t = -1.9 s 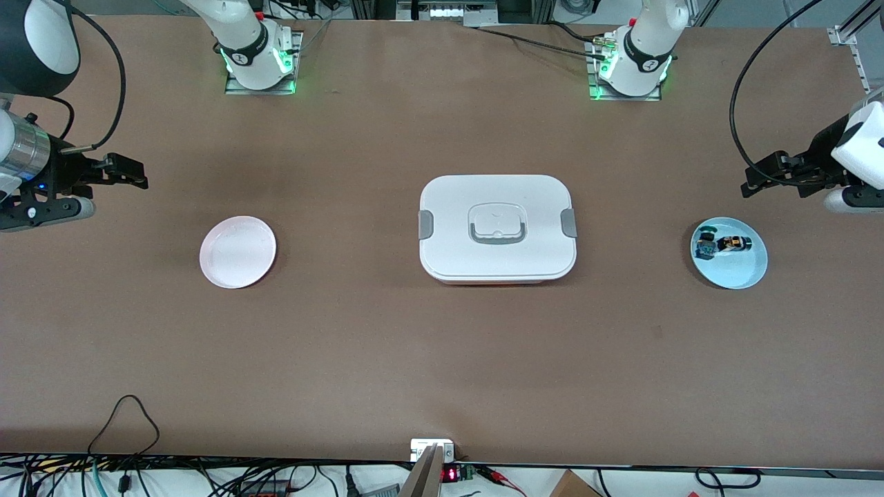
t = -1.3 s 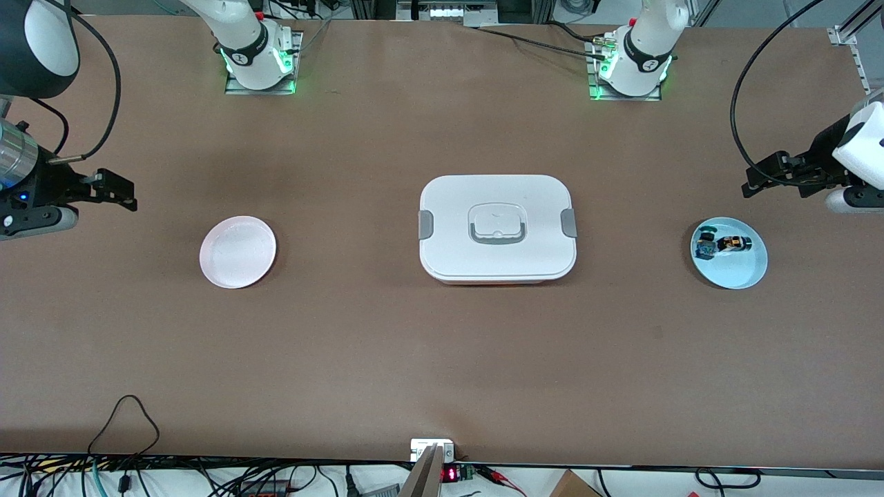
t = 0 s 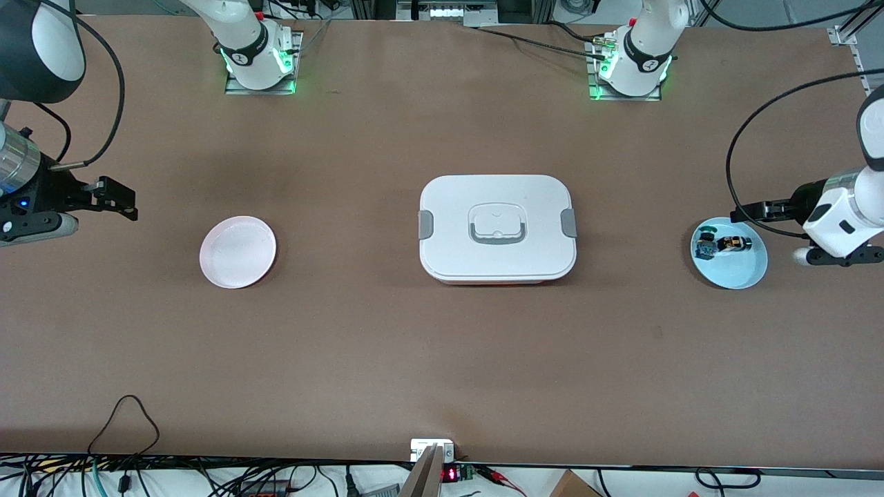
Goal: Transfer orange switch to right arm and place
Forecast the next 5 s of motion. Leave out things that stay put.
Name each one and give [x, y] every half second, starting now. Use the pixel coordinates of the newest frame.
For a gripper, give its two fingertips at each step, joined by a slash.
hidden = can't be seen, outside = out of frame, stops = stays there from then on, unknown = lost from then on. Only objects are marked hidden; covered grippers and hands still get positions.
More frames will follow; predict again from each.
orange and black switch: [733, 243] [733, 243] [733, 243] [733, 243] [733, 243] [733, 243] [733, 243] [733, 243] [733, 243] [738, 245] [753, 249]
robot's left gripper: [733, 217]/[776, 215] [729, 225]/[770, 222] [735, 246]/[773, 247] [730, 251]/[767, 254] [728, 257]/[765, 260] [721, 255]/[756, 260] [722, 250]/[757, 256] [718, 246]/[752, 253] [721, 245]/[747, 252] [724, 249]/[750, 256] [743, 256]/[773, 263]

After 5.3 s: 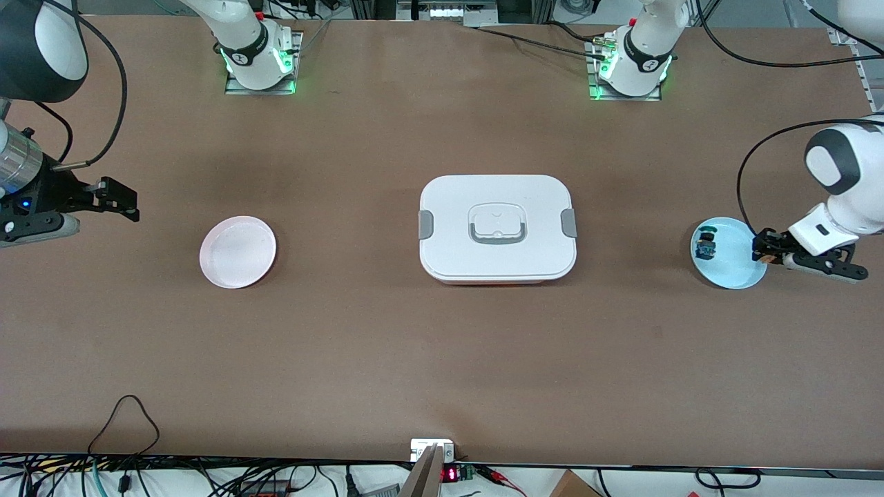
orange and black switch: [765, 251] [780, 259] [780, 263] [780, 266] [752, 262] [710, 249] [655, 232] [625, 221] [584, 208] [568, 204] [552, 200]
robot's left gripper: [756, 258]/[787, 266] [768, 263]/[801, 272] [780, 262]/[816, 274] [764, 264]/[797, 285] [730, 257]/[754, 289] [693, 237]/[707, 274] [644, 216]/[647, 253] [617, 202]/[616, 240] [578, 186]/[571, 223] [564, 184]/[558, 220] [545, 180]/[537, 216]
robot's right gripper: [81, 226]/[135, 217] [76, 232]/[131, 223] [76, 232]/[131, 222] [78, 232]/[132, 222] [78, 232]/[133, 222] [78, 232]/[133, 222] [78, 232]/[133, 222] [78, 232]/[133, 222] [86, 234]/[140, 224] [187, 226]/[228, 208] [357, 238]/[371, 225]

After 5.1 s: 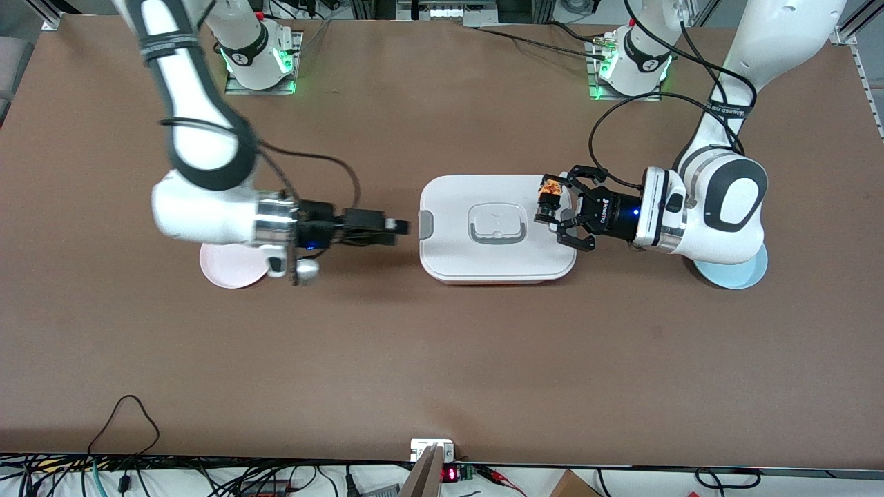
orange and black switch: [548, 199] [545, 197] [543, 196] [540, 195] [538, 194] [536, 193] [499, 210] [457, 229] [339, 211] [255, 218] [218, 240]
robot's left gripper: [543, 180]/[536, 216] [535, 177]/[527, 213] [535, 177]/[527, 213] [532, 176]/[525, 212] [529, 175]/[521, 210] [531, 174]/[522, 212] [536, 174]/[527, 222] [571, 190]/[566, 238] [619, 198]/[617, 245] [658, 184]/[651, 228] [706, 206]/[712, 248]
robot's right gripper: [394, 237]/[406, 226] [507, 186]/[523, 179] [515, 186]/[530, 179] [530, 199]/[544, 195] [539, 203]/[547, 201] [539, 204]/[547, 202] [534, 210]/[542, 208] [466, 240]/[473, 235] [343, 215]/[350, 207] [220, 221]/[236, 215] [216, 256]/[232, 253]

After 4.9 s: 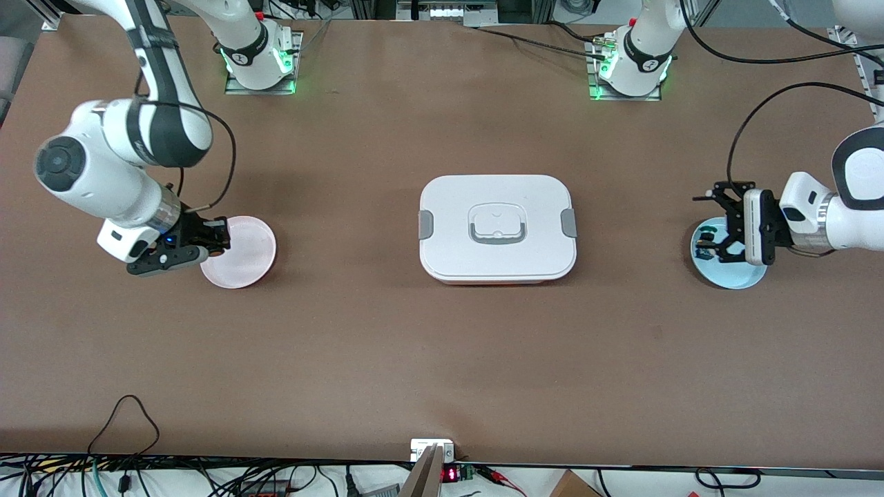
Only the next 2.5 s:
orange and black switch: [214, 239] [229, 246] [239, 250] stops
robot's left gripper: [695, 201]/[698, 244] [724, 212]/[741, 250] [720, 220]/[754, 241] [712, 224]/[754, 233] [731, 217]/[779, 222] [723, 202]/[773, 205]
robot's right gripper: [210, 249]/[226, 245] [230, 265]/[245, 262] [236, 261]/[250, 258] [230, 261]/[255, 257] [202, 247]/[242, 237] [135, 192]/[183, 179]

